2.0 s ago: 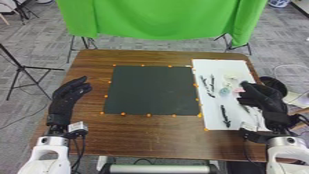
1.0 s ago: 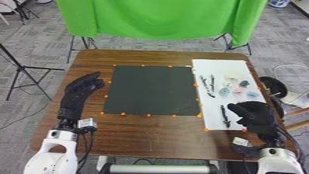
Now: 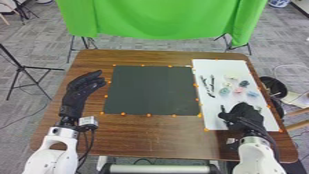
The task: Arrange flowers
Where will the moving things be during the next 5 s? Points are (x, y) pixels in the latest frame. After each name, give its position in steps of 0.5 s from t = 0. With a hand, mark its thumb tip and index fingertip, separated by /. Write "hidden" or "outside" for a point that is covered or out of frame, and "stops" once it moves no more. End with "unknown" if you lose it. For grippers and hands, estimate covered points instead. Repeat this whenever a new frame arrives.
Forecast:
right hand: (219, 116)/(230, 114) (223, 122)/(231, 118) (224, 121)/(229, 118) (224, 119)/(229, 117) (227, 119)/(232, 116) (227, 116)/(233, 114) (226, 115)/(234, 113) (227, 119)/(234, 116) (227, 122)/(234, 118) (228, 121)/(232, 118) (228, 119)/(232, 116)

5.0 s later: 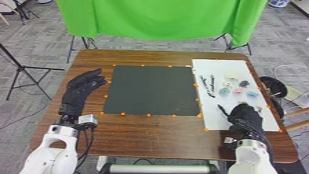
narrow dark green leafy sprig: (226, 114) (207, 102) (179, 89) (152, 91) (138, 98) (134, 98) (133, 96) (129, 95) (127, 97) (126, 99) (127, 104)
left hand: (101, 71)/(104, 77) (92, 74)/(95, 81) (76, 77)/(77, 83) (69, 80)/(70, 86) (75, 80)/(76, 86) (82, 79)/(83, 85) (90, 78)/(90, 84) (94, 78)/(94, 84) stops
right hand: (228, 119)/(232, 116) (209, 108)/(212, 105) (181, 94)/(185, 91) (154, 95)/(157, 92) (138, 102)/(142, 99) (135, 102)/(138, 99) (134, 101)/(137, 99) (130, 101)/(134, 98) (127, 102)/(131, 100) stops

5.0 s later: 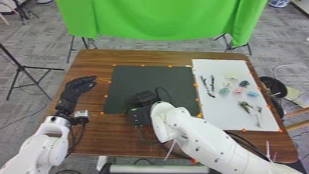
branched light green sprig: (252, 112) (252, 112) hidden (252, 112) (252, 112) (252, 112) (253, 112) (256, 113) (254, 102) (224, 89) (186, 86)
left hand: (96, 77)/(96, 83) (95, 78)/(96, 84) (83, 74)/(84, 80) (72, 76)/(75, 82) (60, 83)/(65, 90) (62, 86)/(66, 93) (66, 86)/(70, 93) (67, 86)/(71, 92) stops
right hand: (125, 101)/(132, 100) (127, 101)/(134, 97) (174, 78)/(171, 63) (236, 76)/(231, 58) (248, 92)/(263, 83) (254, 107)/(270, 101) (254, 114)/(268, 109) (257, 117)/(264, 114) (256, 108)/(261, 104) (226, 94)/(230, 91) (189, 90)/(193, 87)

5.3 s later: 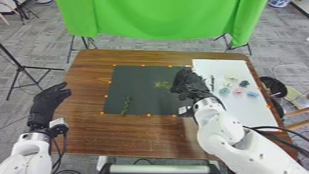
branched light green sprig: (168, 87) (159, 92) (150, 96) (143, 99) (140, 103) (138, 105) stops
left hand: (66, 84)/(70, 90) (69, 83)/(73, 90) (72, 83)/(76, 90) (75, 83)/(78, 90) (76, 83)/(79, 90) (76, 83)/(79, 90) (76, 83)/(80, 90) (77, 83)/(80, 90) stops
right hand: (171, 90)/(175, 87) (162, 94)/(165, 91) (152, 98)/(156, 94) (146, 101)/(150, 96) (141, 100)/(149, 95) (135, 98)/(146, 93) (133, 98)/(145, 93) (134, 98)/(146, 94) (137, 93)/(149, 88) (136, 91)/(143, 82) (145, 124)/(127, 102)

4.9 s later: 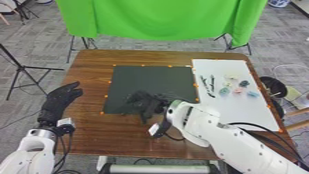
branched light green sprig: (138, 105) (141, 104) (144, 104) (146, 103) stops
right hand: (144, 122)/(127, 101) (147, 119)/(130, 103) (149, 115)/(133, 101) (154, 102)/(138, 81) (169, 80)/(160, 59) (187, 75)/(198, 63) (193, 84)/(204, 73) (199, 88)/(208, 79) (205, 90)/(212, 83) (205, 91)/(210, 86) (201, 82)/(206, 77)

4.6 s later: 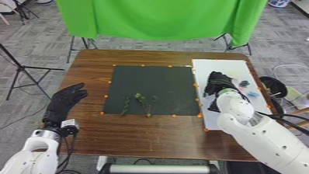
forked dark green sprig: (209, 87) (208, 87) (208, 87) (208, 87) (207, 87) (207, 87) (206, 87) (201, 85) (192, 79) (176, 88) (173, 98)
right hand: (205, 92)/(209, 87) (200, 79)/(205, 74) (192, 82)/(201, 74) (193, 87)/(202, 79) (197, 87)/(204, 80) (200, 87)/(205, 81) (202, 87)/(205, 82) (199, 84)/(202, 80) (192, 76)/(195, 72) (179, 83)/(182, 79) (176, 96)/(180, 92)

